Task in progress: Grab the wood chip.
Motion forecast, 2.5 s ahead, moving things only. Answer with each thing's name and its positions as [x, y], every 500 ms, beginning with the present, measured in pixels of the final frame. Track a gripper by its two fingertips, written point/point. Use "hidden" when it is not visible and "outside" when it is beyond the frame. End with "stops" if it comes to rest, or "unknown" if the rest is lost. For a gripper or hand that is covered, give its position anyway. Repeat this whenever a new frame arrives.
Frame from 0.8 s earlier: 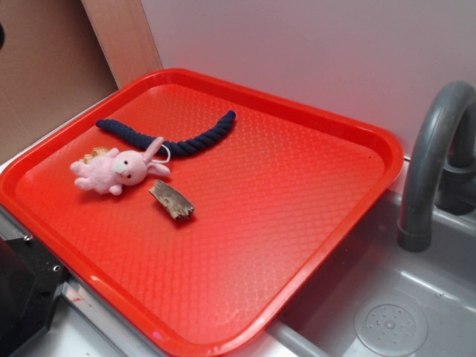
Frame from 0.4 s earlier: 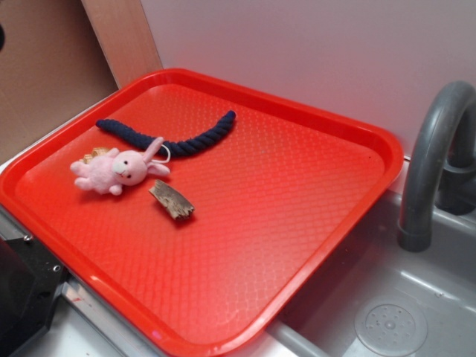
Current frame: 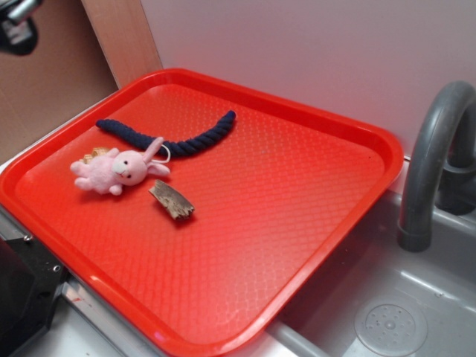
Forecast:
black robot gripper: outside outside [34, 81]/[91, 57] [80, 124]/[131, 99] [120, 171]/[166, 149] [162, 204]/[205, 182]

